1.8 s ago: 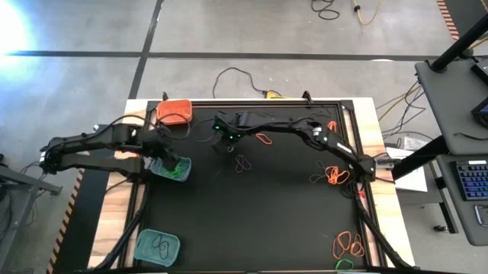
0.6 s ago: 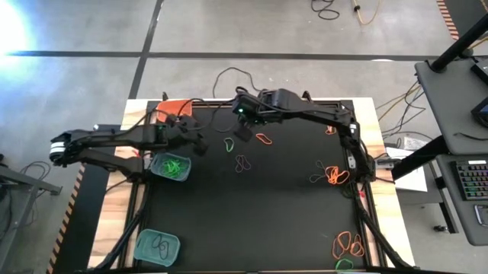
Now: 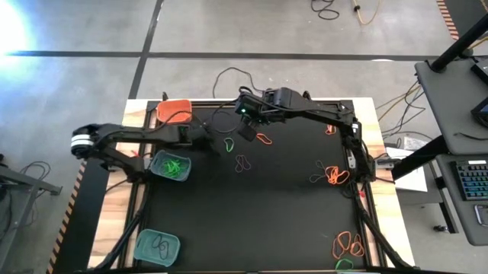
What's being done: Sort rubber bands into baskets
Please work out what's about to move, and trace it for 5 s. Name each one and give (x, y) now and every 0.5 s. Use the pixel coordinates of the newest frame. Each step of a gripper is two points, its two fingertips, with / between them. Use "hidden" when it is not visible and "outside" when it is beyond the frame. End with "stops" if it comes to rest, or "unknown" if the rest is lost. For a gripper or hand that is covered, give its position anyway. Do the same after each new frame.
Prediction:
green rubber band: (229, 145) (229, 145) (229, 145) (230, 145) (207, 156) hidden hidden hidden (172, 166) stops
left gripper: (214, 156)/(221, 148) (227, 155)/(233, 147) (229, 153)/(233, 149) (231, 152)/(233, 151) (209, 160)/(210, 158) (189, 169)/(195, 163) (195, 168)/(202, 161) (207, 163)/(214, 158) (221, 161)/(228, 156) (229, 163)/(235, 158) (234, 165)/(239, 160)
right gripper: (246, 140)/(239, 132) (254, 143)/(247, 135) (261, 147)/(255, 139) (268, 151)/(263, 142) (273, 136)/(266, 130) (269, 140)/(260, 137) (273, 151)/(266, 146) (279, 162)/(276, 154) (290, 172)/(289, 161) (301, 177)/(299, 167) (310, 181)/(308, 173)

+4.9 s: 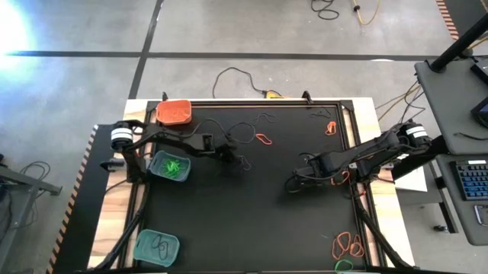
black rubber band: (242, 164) (239, 163) (236, 162) (212, 180) (183, 196) hidden hidden hidden hidden (165, 230) (163, 224)
black rubber band: hidden hidden hidden hidden (296, 183) (268, 186) (239, 189) (235, 189) stops
teal plastic basket: (157, 247) (157, 247) (157, 247) (157, 247) (157, 247) (157, 247) (157, 247) (157, 248) (159, 244) (162, 235) (162, 228)
left gripper: (235, 165)/(240, 159) (231, 165)/(235, 161) (228, 165)/(230, 164) (200, 181)/(202, 180) (173, 197)/(175, 195) (155, 215)/(157, 215) (145, 238)/(147, 237) (147, 246)/(153, 245) (150, 244)/(159, 242) (154, 234)/(164, 232) (174, 222)/(184, 219)
right gripper: (310, 181)/(307, 173) (310, 181)/(308, 175) (311, 180)/(310, 177) (309, 180)/(308, 177) (294, 182)/(293, 180) (257, 188)/(256, 186) (225, 195)/(225, 193) (220, 200)/(216, 194) (218, 192)/(213, 183) (220, 176)/(217, 165) (233, 169)/(232, 158)

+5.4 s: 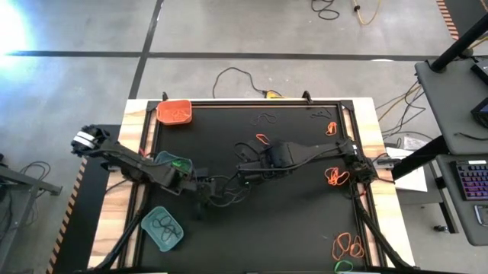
black rubber band: (235, 190) (235, 190) (235, 190) (235, 190) (235, 190) (230, 190) (200, 208) (170, 227) (167, 229) hidden hidden
left gripper: (198, 215)/(208, 210) (210, 210)/(220, 205) (220, 205)/(229, 201) (221, 202)/(228, 199) (223, 200)/(226, 199) (217, 202)/(219, 201) (188, 215)/(190, 213) (158, 228)/(161, 227) (156, 232)/(161, 230) (162, 234)/(171, 231) (166, 233)/(175, 230)
right gripper: (238, 169)/(236, 158) (249, 157)/(249, 146) (259, 147)/(260, 136) (264, 141)/(266, 131) (264, 142)/(266, 132) (263, 142)/(265, 132) stops

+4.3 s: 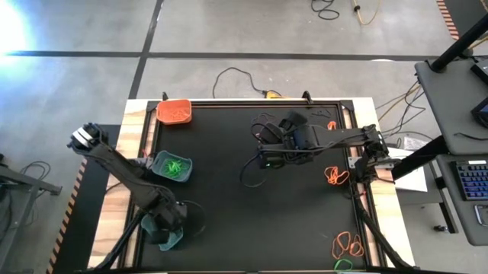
teal plastic basket: (162, 228) (166, 228) (170, 228) stops
left gripper: (160, 234)/(169, 231) (164, 234)/(174, 230) (168, 233)/(178, 230) (173, 231)/(183, 227) (178, 228)/(187, 223) (182, 225)/(192, 219) (185, 223)/(194, 216) (185, 223)/(194, 216) (186, 223)/(195, 216) (180, 211)/(191, 203) (174, 190)/(183, 181)
right gripper: (258, 141)/(260, 131) (259, 141)/(261, 131) (260, 141)/(262, 131) (261, 140)/(261, 131) (262, 139)/(259, 131) (263, 138)/(256, 131) (263, 136)/(254, 130) (263, 135)/(254, 128) (262, 129)/(254, 123) stops

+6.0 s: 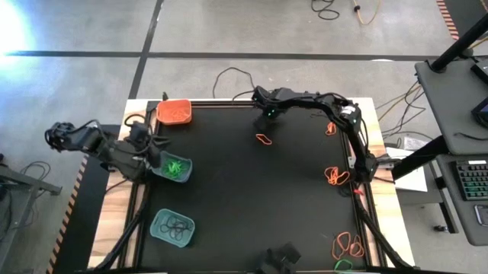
black rubber band: hidden (264, 119) hidden hidden hidden hidden hidden (223, 202) stops
left gripper: (165, 145)/(169, 139) (178, 151)/(182, 146) (186, 153)/(190, 148) (193, 153)/(196, 148) (194, 154)/(198, 148) (191, 167)/(200, 153) (190, 180)/(200, 168) (189, 193)/(200, 182) (189, 204)/(201, 194) (198, 211)/(209, 202) (205, 211)/(214, 205)
right gripper: (259, 126)/(257, 124) (237, 170)/(233, 167) (254, 128)/(246, 121) (258, 126)/(251, 119) (256, 124)/(254, 122) (249, 129)/(246, 127) (238, 165)/(235, 162) (228, 201)/(224, 196) (232, 200)/(227, 191) (234, 164)/(235, 152) (232, 159)/(235, 147)

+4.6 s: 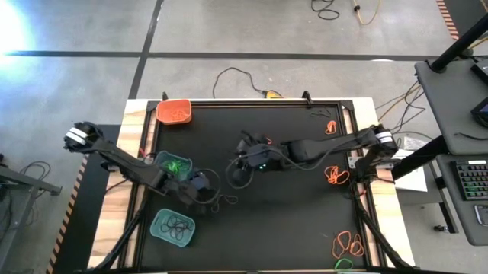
black rubber band: (223, 202) (223, 202) (223, 202) (221, 201) (214, 200) hidden hidden hidden (179, 222) stops
left gripper: (200, 212)/(211, 204) (206, 211)/(215, 205) (213, 211)/(219, 206) (213, 209)/(216, 207) (199, 213)/(201, 212) (172, 232)/(174, 230) (167, 232)/(172, 230) (161, 232)/(171, 228) (150, 226)/(161, 223) (144, 213)/(156, 209) (158, 196)/(169, 187)
right gripper: (234, 155)/(237, 143) (232, 159)/(235, 148) (230, 164)/(233, 154) (251, 152)/(255, 143) (261, 149)/(265, 140) (265, 154)/(268, 142) (264, 155)/(267, 143) (256, 153)/(260, 142) (248, 157)/(247, 147) (252, 153)/(246, 145) (257, 149)/(249, 142)

